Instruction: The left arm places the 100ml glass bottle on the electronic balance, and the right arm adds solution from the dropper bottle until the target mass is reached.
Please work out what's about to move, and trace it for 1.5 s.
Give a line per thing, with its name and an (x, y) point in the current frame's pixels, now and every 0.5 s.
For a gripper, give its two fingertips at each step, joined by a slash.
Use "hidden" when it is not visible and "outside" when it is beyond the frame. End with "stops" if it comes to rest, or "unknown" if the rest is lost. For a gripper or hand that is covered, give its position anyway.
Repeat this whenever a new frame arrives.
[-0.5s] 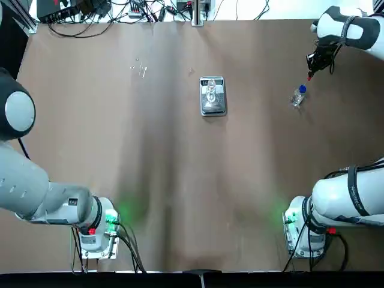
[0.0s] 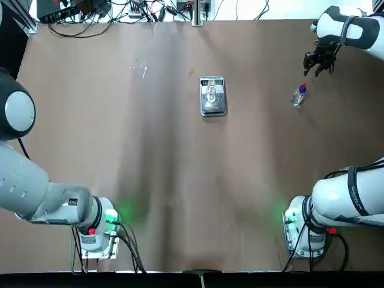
right gripper: (305, 76)/(316, 77) (307, 62)/(322, 62) (302, 30)/(322, 30) (310, 7)/(332, 6)

